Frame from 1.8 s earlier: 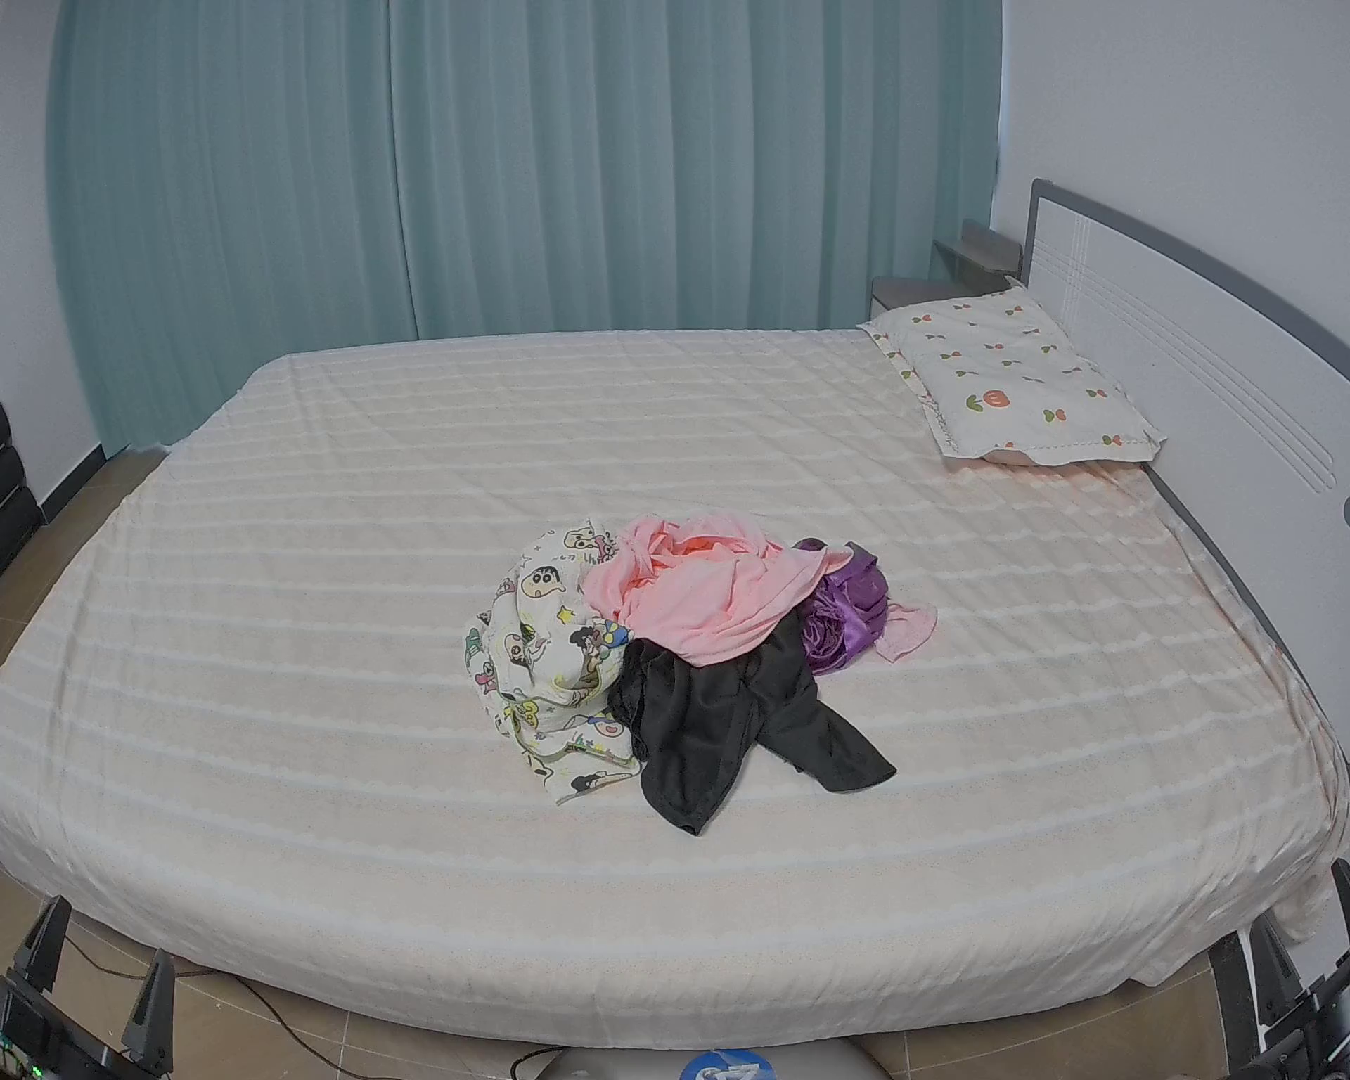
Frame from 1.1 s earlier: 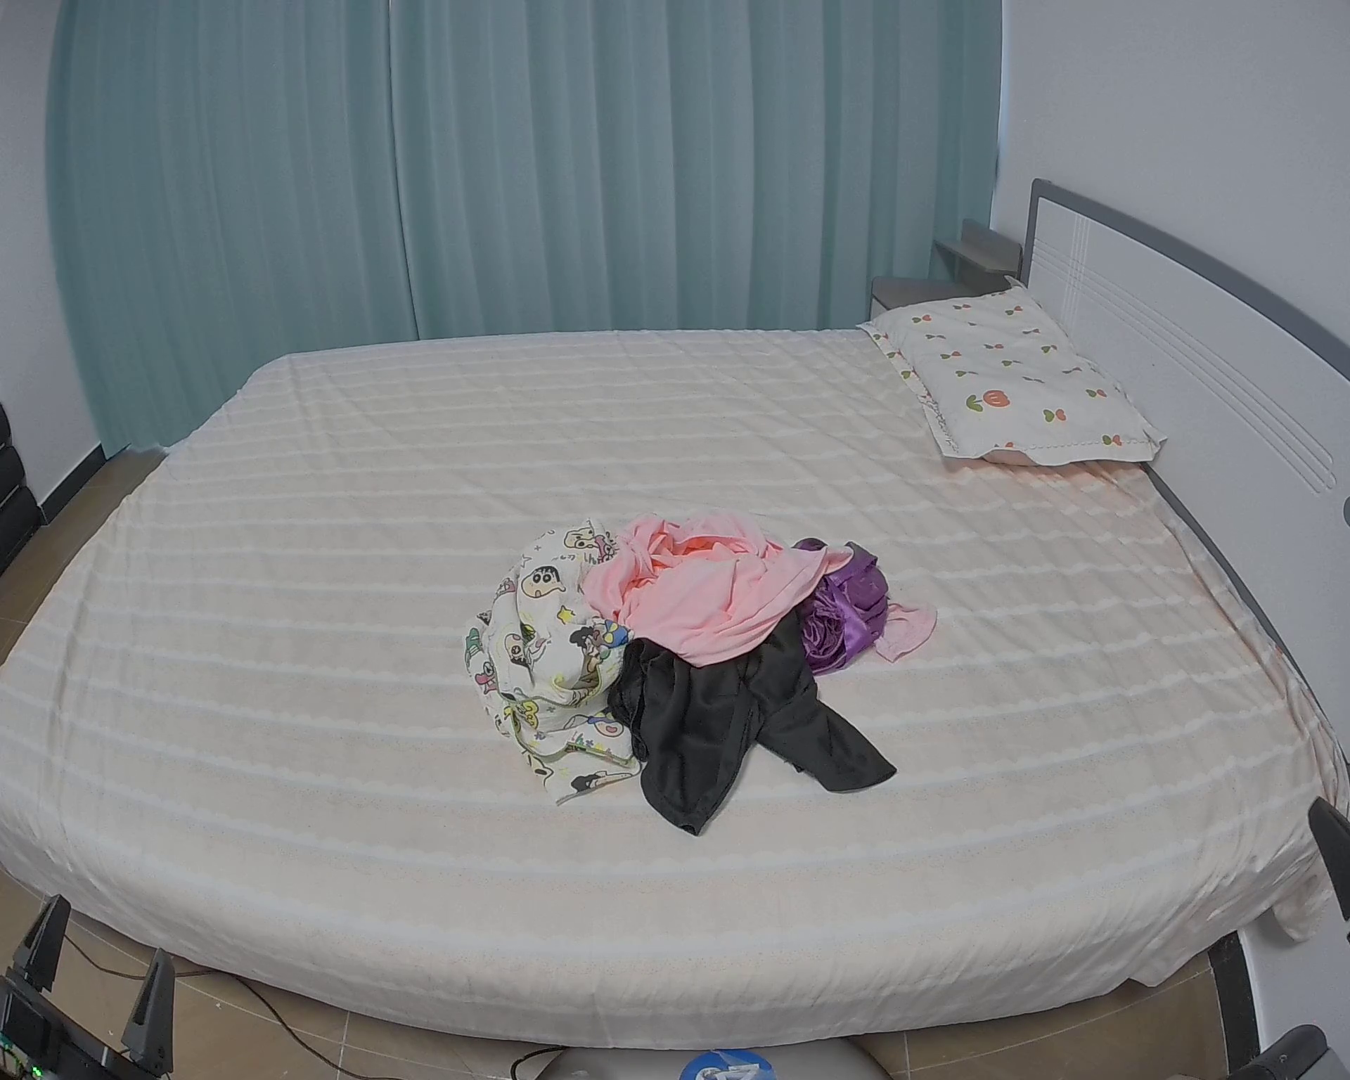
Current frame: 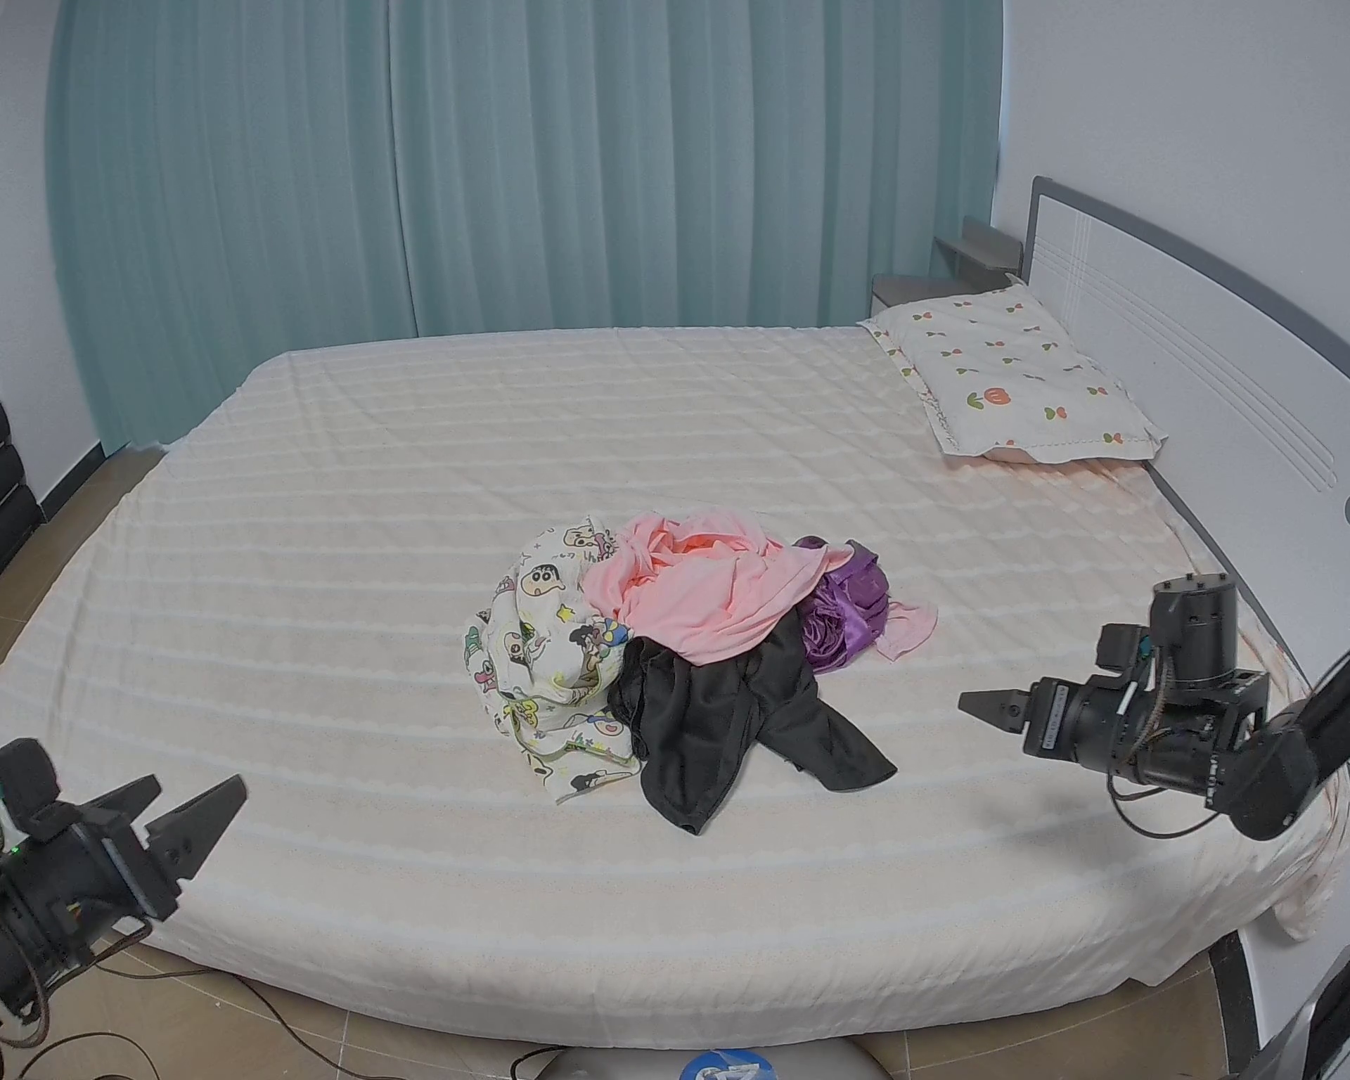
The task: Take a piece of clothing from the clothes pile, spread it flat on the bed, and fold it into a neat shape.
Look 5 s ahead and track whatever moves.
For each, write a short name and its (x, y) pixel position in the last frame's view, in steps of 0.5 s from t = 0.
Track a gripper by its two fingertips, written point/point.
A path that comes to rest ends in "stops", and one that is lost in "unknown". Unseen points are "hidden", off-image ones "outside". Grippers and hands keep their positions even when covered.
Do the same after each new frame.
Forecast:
black T-shirt: (728, 711) (728, 711) (728, 711) (742, 712) (756, 713) (779, 730) (790, 740) (792, 742) (793, 744) (791, 742) (789, 722)
robot's left gripper: (176, 783)/(260, 780) (353, 832)/(444, 791) (393, 865)/(486, 826) (396, 867)/(490, 827) (397, 853)/(490, 808) (473, 809)/(576, 764) (584, 808)/(685, 777) (640, 801)/(736, 775) (646, 797)/(738, 772) (682, 787)/(689, 784) (632, 710)/(638, 706)
robot's right gripper: (955, 695)/(1033, 712) (843, 681)/(923, 699) (797, 729)/(875, 737) (838, 739)/(845, 740) (895, 739)/(900, 741) (968, 778)/(971, 781) (983, 787)/(986, 790) (982, 791)/(985, 794) (980, 795)/(983, 799) (977, 799)/(981, 802) (967, 734)/(970, 737)

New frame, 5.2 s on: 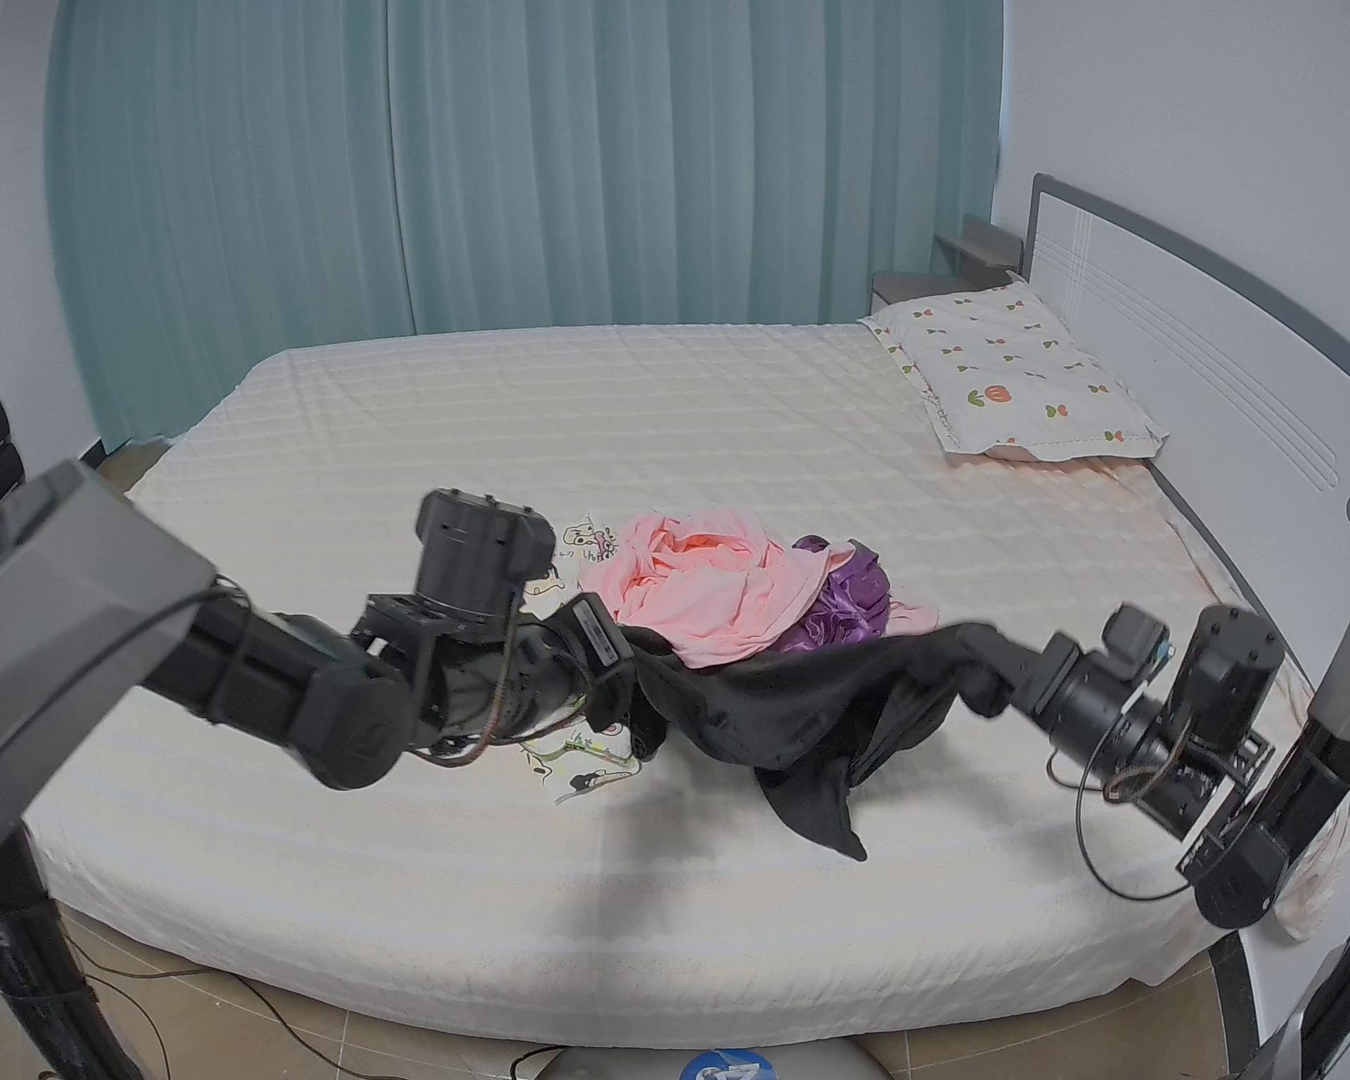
black T-shirt: (791, 707) (795, 694) (770, 734) (770, 718) (765, 707) (759, 696) (749, 694) (738, 675) (728, 676) (717, 677) (717, 681)
robot's left gripper: (595, 640)/(601, 635) (506, 607)/(511, 601) (507, 650)/(512, 643) (511, 657)/(516, 650) (516, 661)/(520, 654) (508, 652)/(512, 645) (477, 621)/(480, 613) (442, 586)/(445, 578) (417, 554)/(420, 545) (388, 527)/(390, 518) (388, 534)/(390, 525)
robot's right gripper: (973, 577)/(975, 581) (947, 523)/(950, 527) (930, 597)/(934, 600) (932, 593)/(935, 596) (935, 589)/(938, 592) (937, 589)/(940, 592) (935, 587)/(938, 590) (904, 527)/(908, 529) (794, 469)/(799, 472) (818, 426)/(822, 429) (833, 429)/(838, 432)

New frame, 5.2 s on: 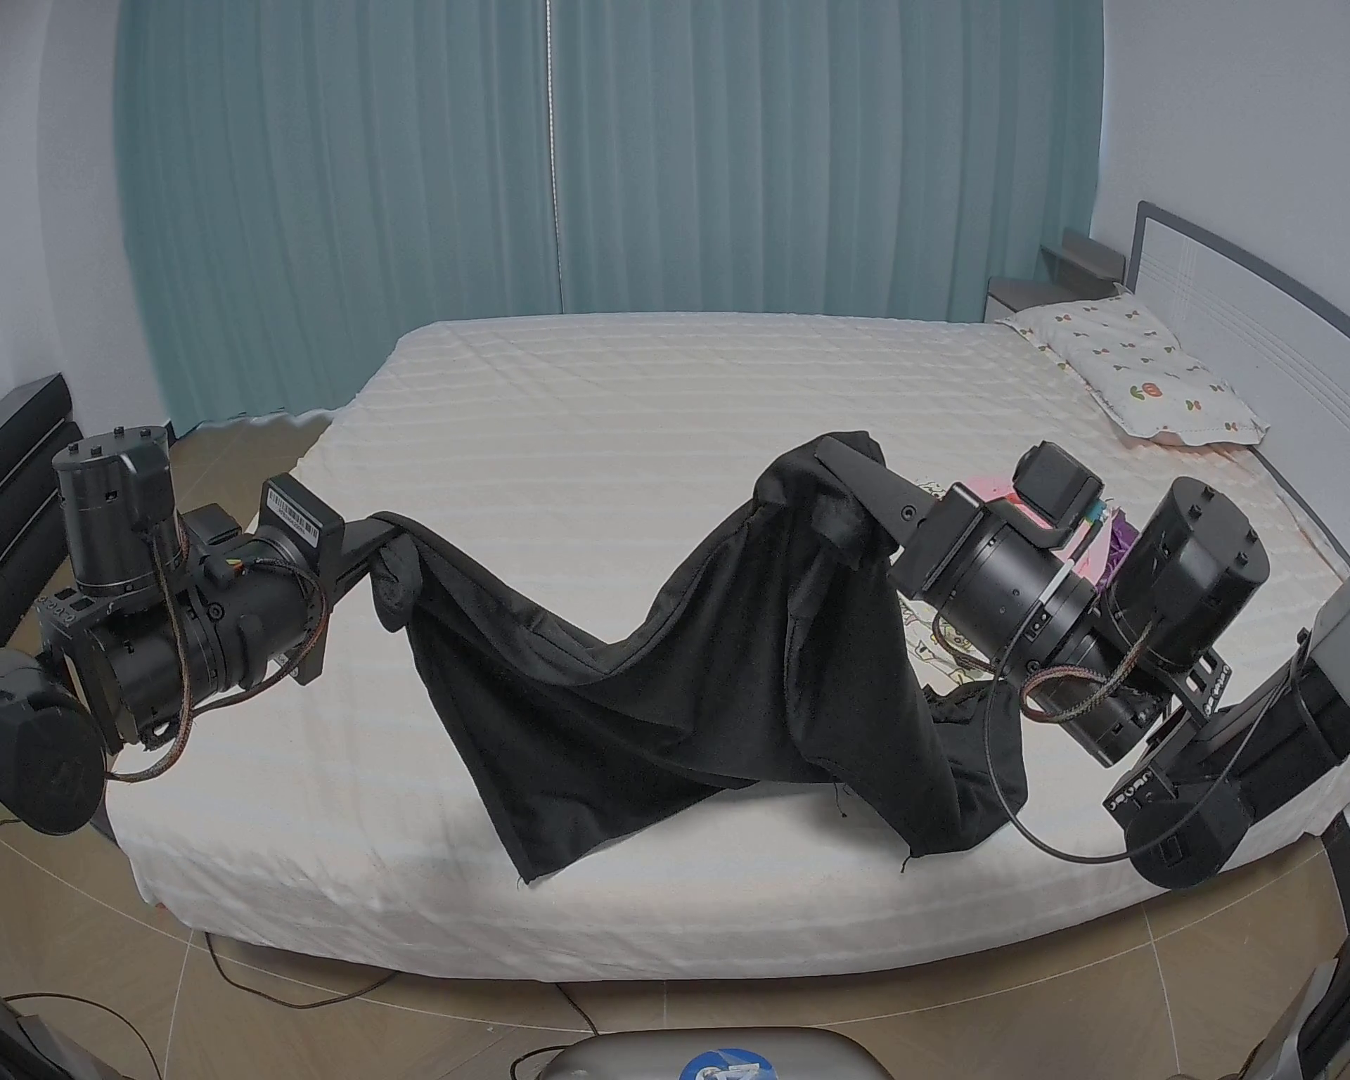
black T-shirt: (719, 683) (737, 705) (747, 724) (752, 647) (754, 612) (748, 646) (740, 707) (731, 768) (728, 785) stops
robot's left gripper: (391, 537)/(394, 528) (438, 580)/(440, 572) (473, 636)/(477, 628) (410, 542)/(413, 532) (419, 503)/(422, 493) (460, 462)/(463, 453) (502, 517)/(505, 510) (488, 613)/(529, 525) (472, 651)/(514, 566) (451, 737)/(496, 651) (437, 801)/(487, 720)
robot's right gripper: (836, 442)/(840, 445) (837, 495)/(841, 497) (861, 561)/(865, 562) (1045, 307)/(1045, 314) (1032, 190)/(1034, 197) (966, 269)/(970, 274) (918, 373)/(921, 377) (865, 459)/(923, 505) (899, 564)/(968, 594) (941, 479)/(1000, 525) (938, 578)/(999, 619)

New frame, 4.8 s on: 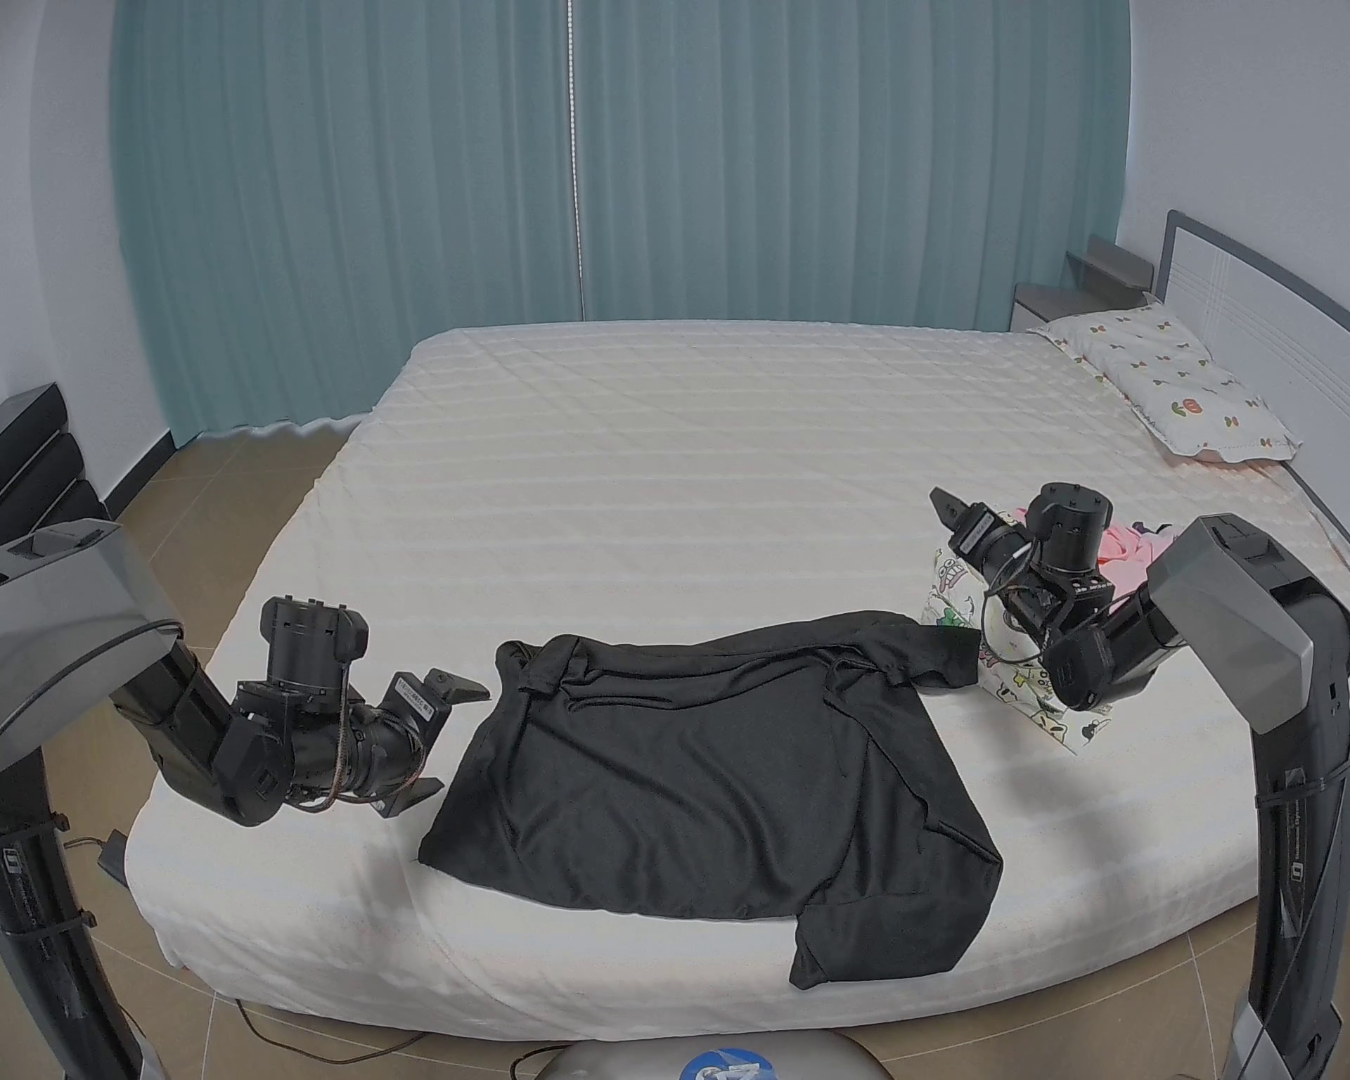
black T-shirt: (728, 785) (728, 785) (728, 785) (727, 785) (719, 788) (708, 793) (697, 798) (687, 802) stops
robot's left gripper: (441, 784)/(487, 700) (431, 824)/(492, 753) (422, 864)/(497, 812) (455, 846)/(470, 835) (409, 890)/(414, 887) (359, 907)/(364, 904) (345, 915)/(349, 912) (346, 919)/(350, 916) (346, 920)/(350, 917) (349, 921)/(354, 917) (323, 932)/(390, 878)
robot's right gripper: (940, 506)/(998, 552) (945, 669)/(1004, 712) (935, 717)/(990, 761) (932, 724)/(987, 767) (927, 755)/(985, 792) (918, 785)/(985, 802) (900, 809)/(979, 802) (975, 772)/(979, 772) (1036, 748)/(1046, 751) (986, 765)/(1044, 788) (942, 750)/(1005, 771)

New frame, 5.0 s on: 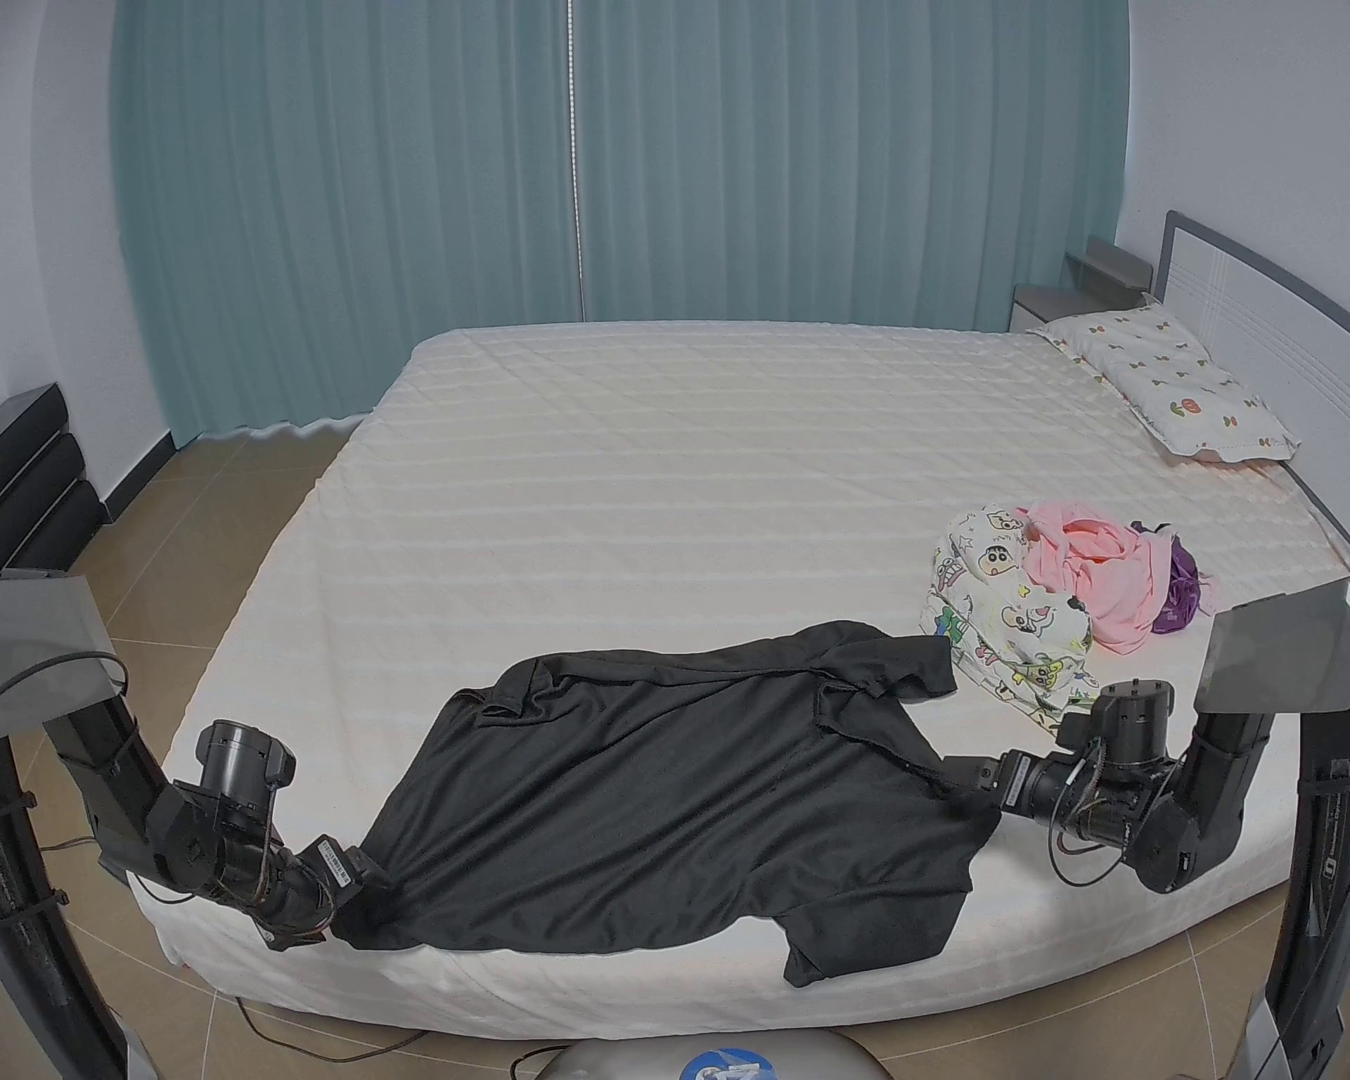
robot's left gripper: (323, 932)/(390, 878) (328, 878)/(372, 797) (331, 847)/(367, 762) (332, 849)/(367, 764) (332, 850)/(368, 764) (332, 850)/(368, 764) (332, 853)/(368, 767) (332, 853)/(368, 768) (332, 853)/(368, 767) (332, 852)/(368, 766) (337, 811)/(375, 725)
robot's right gripper: (942, 750)/(1005, 771) (833, 677)/(894, 733) (804, 684)/(865, 741) (879, 628)/(930, 689) (888, 596)/(940, 661) (829, 633)/(890, 691) (801, 644)/(861, 697) (913, 584)/(957, 642) (956, 565)/(994, 627) (946, 626)/(986, 691) (946, 661)/(987, 725)

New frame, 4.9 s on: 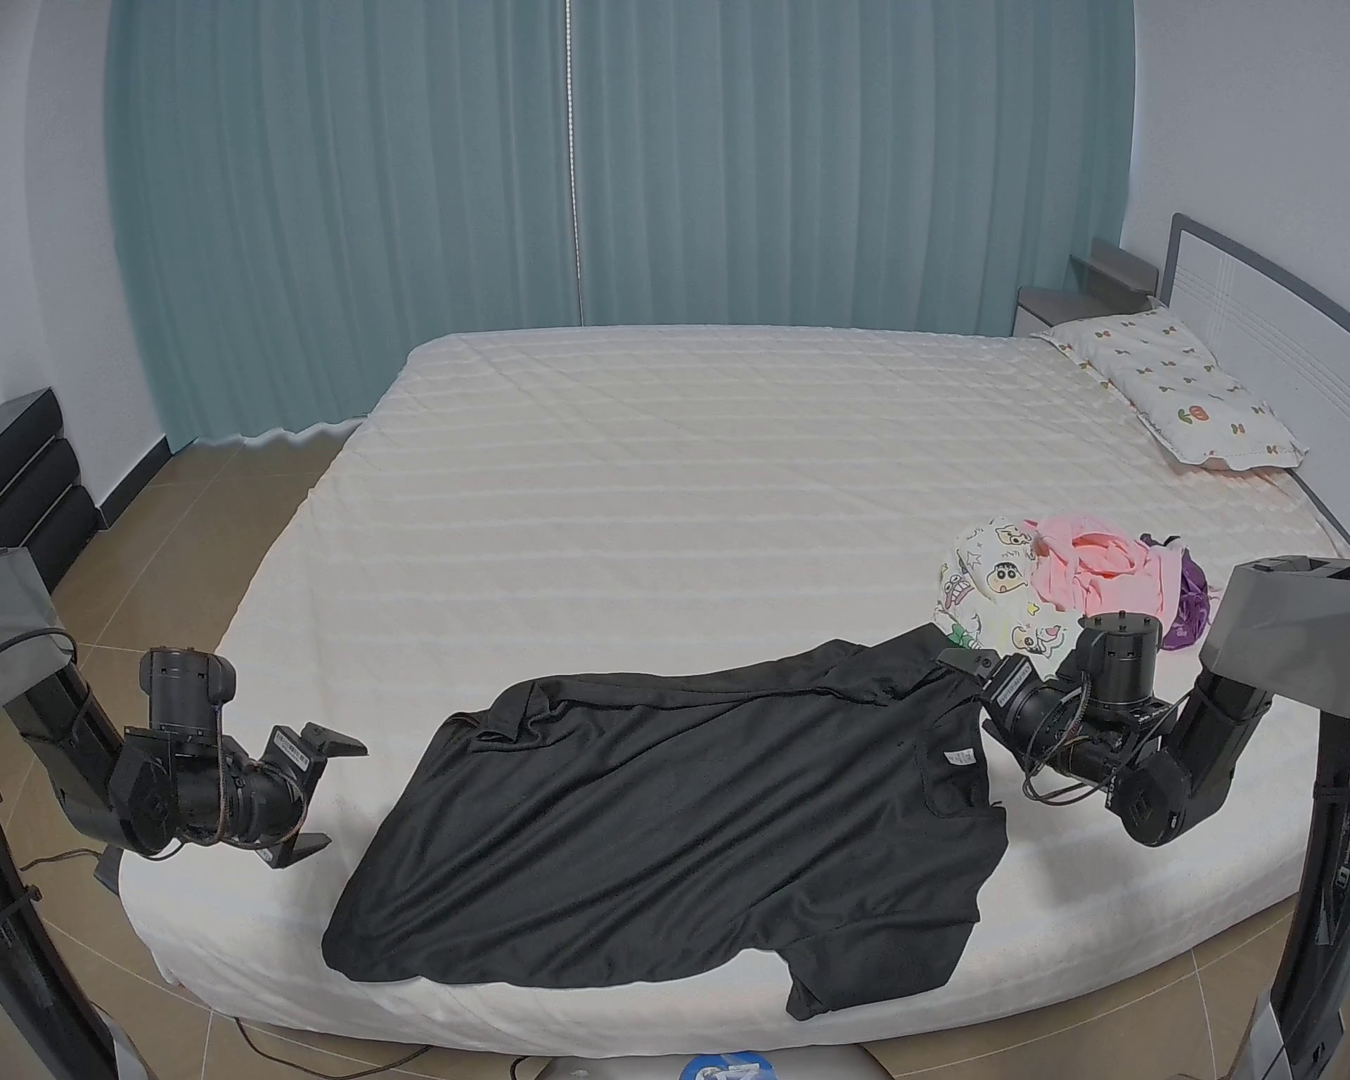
robot's left gripper: (332, 830)/(368, 744) (392, 726)/(440, 644) (482, 724)/(549, 661) (474, 747)/(542, 689) (461, 744)/(530, 686) (482, 712)/(487, 707) (418, 660)/(421, 656) (408, 632)/(411, 628) stops
robot's right gripper: (948, 655)/(989, 720) (937, 672)/(978, 735) (930, 685)/(973, 746) (930, 687)/(973, 748) (930, 686)/(973, 747) (931, 683)/(973, 744) (918, 660)/(961, 721) (876, 617)/(923, 679) (844, 624)/(888, 690) (857, 629)/(901, 698) (851, 650)/(891, 708)

